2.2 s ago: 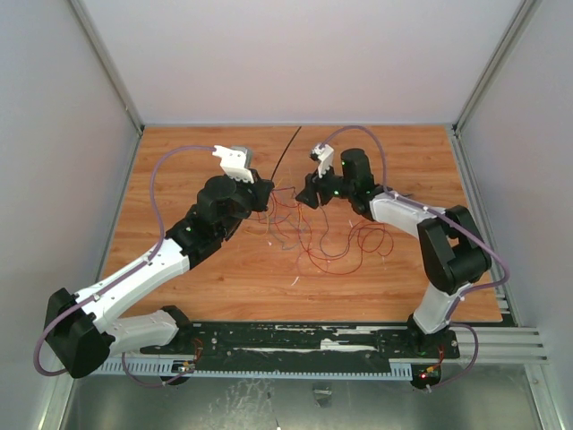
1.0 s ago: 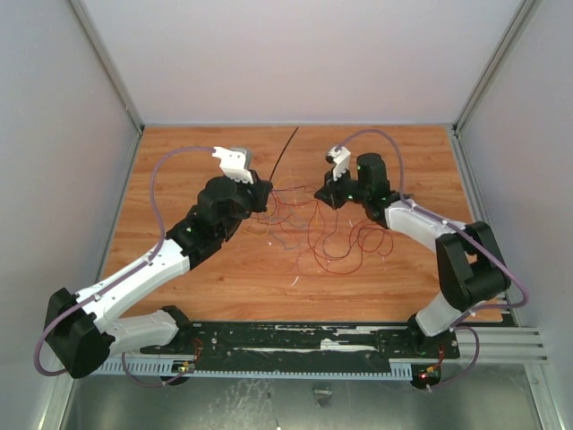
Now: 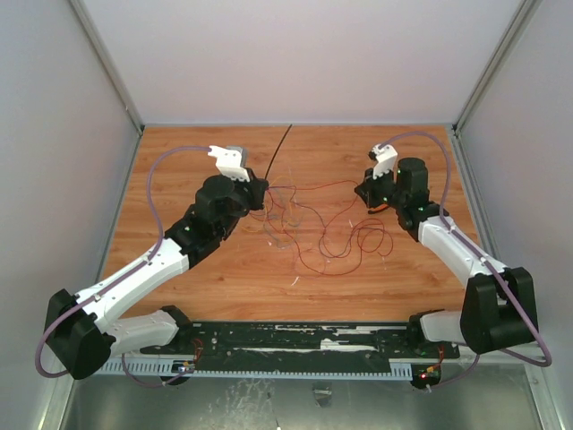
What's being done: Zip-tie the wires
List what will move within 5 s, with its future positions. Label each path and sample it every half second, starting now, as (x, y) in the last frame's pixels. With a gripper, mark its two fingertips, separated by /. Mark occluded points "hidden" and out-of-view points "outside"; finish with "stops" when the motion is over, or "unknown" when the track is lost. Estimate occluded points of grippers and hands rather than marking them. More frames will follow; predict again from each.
black zip tie: (276, 153) (275, 152) (275, 152) (278, 153) (282, 153) (285, 151) (283, 145) (282, 140) stops
left gripper: (266, 182)/(268, 185) (265, 181)/(267, 185) (265, 181)/(267, 185) (267, 182)/(269, 185) (270, 182)/(271, 186) (272, 182)/(274, 186) (273, 181)/(275, 184) (275, 179)/(277, 183) (278, 182)/(281, 187) (282, 177)/(285, 182) (284, 174)/(286, 179)
right gripper: (355, 188)/(357, 192) (361, 188)/(363, 192) (361, 191)/(367, 200) (326, 174)/(347, 195) (291, 166)/(311, 185) (270, 159)/(287, 175) (270, 154)/(282, 165) (271, 149)/(276, 154) stops

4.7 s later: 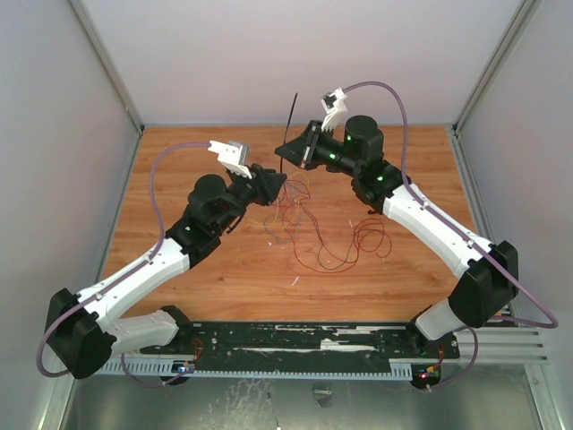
right gripper: (275, 150)/(278, 152) (275, 149)/(278, 152) (276, 149)/(278, 152) (276, 149)/(278, 152) (275, 150)/(278, 153) (276, 149)/(278, 152) (276, 148)/(278, 151) (277, 147)/(279, 151) (280, 149)/(282, 152) (281, 150)/(284, 152) (288, 151)/(293, 157)

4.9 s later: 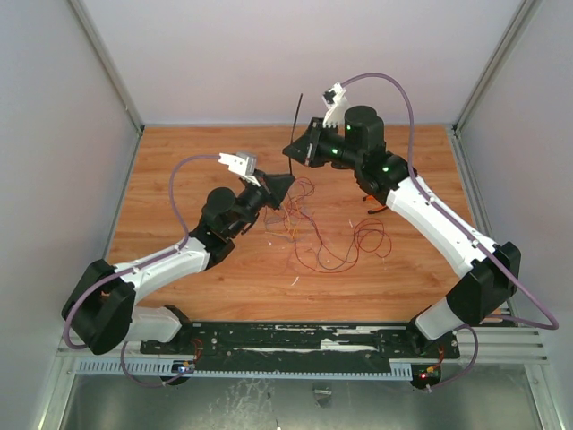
black zip tie: (292, 137) (290, 153) (315, 148) (364, 135) (322, 171) (302, 158) (296, 159) (291, 161) (285, 163) stops
bundle of thin coloured wires: (323, 226) (325, 234) (336, 236) (365, 240) (351, 247) (344, 240) (341, 238) (339, 237) stops
left gripper: (294, 176)/(295, 180) (294, 192)/(295, 196) (322, 190)/(324, 194) (372, 185)/(374, 189) (331, 203)/(332, 207) (314, 186)/(315, 190) (299, 178)/(306, 187) (283, 170)/(297, 184) (266, 162)/(289, 182) (235, 176)/(255, 186) (198, 197)/(214, 192)
right gripper: (282, 150)/(285, 153) (323, 154)/(341, 177) (368, 171)/(381, 197) (405, 181)/(410, 205) (401, 185)/(407, 208) (400, 185)/(407, 208) (400, 187)/(406, 209) (399, 189)/(405, 210) (399, 191)/(405, 212) (402, 203)/(403, 224) (407, 218)/(401, 238)

